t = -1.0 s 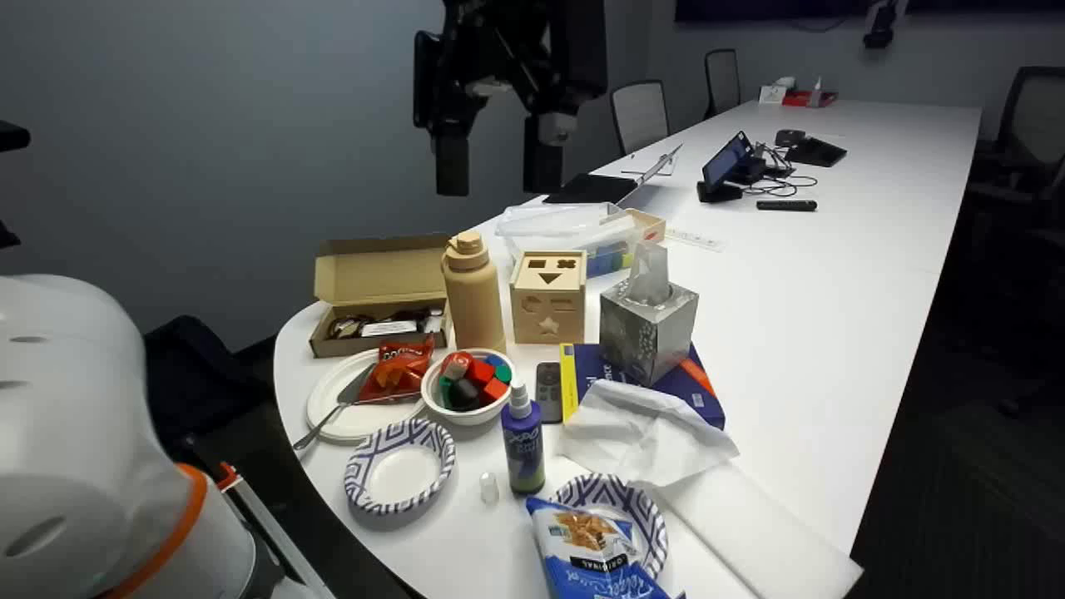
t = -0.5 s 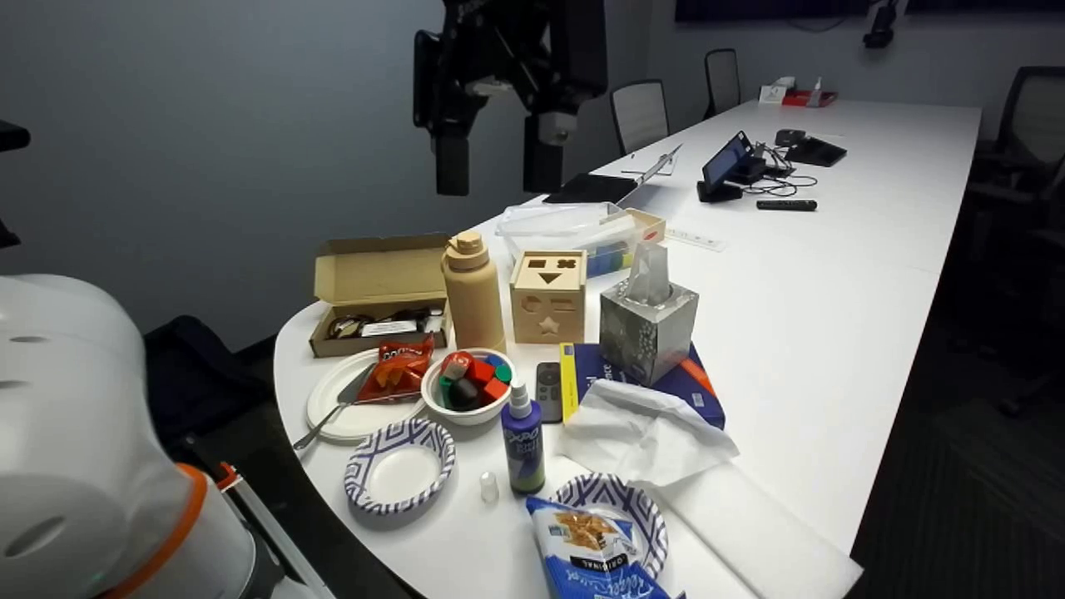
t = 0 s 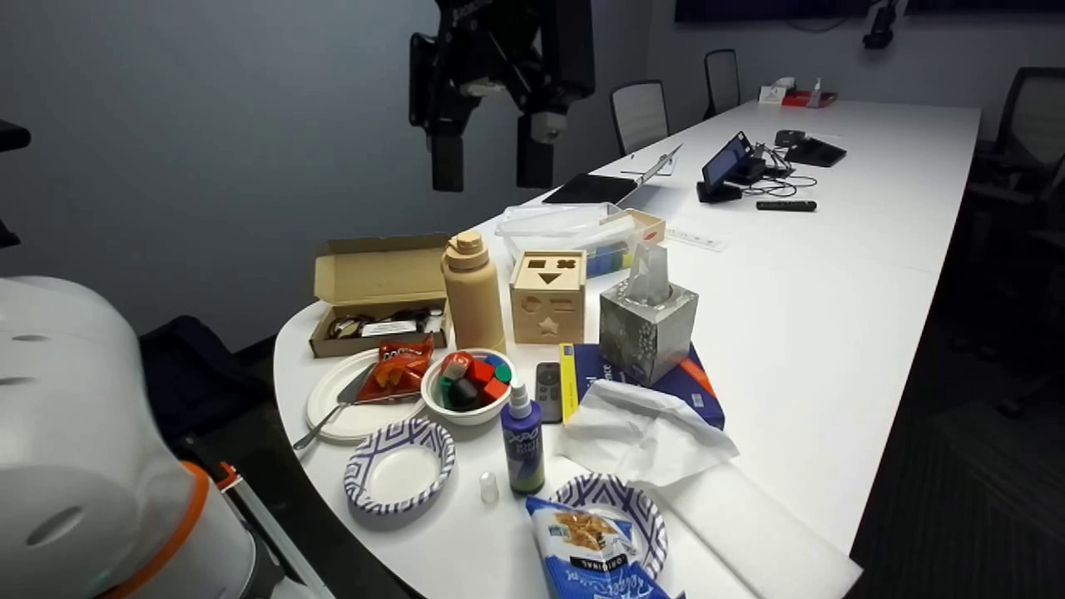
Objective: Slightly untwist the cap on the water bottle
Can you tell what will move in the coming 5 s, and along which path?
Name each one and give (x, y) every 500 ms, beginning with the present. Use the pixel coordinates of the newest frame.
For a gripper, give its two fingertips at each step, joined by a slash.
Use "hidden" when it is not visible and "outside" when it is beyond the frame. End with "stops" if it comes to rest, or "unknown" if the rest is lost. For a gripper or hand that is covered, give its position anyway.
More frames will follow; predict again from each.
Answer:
gripper: (539, 190)/(456, 194) (441, 163)/(395, 166) (452, 162)/(417, 157) (453, 208)/(419, 196) (452, 229)/(418, 215) (466, 241)/(433, 226) (478, 243)/(444, 228) (485, 248)/(451, 233) (485, 247)/(460, 235) stops

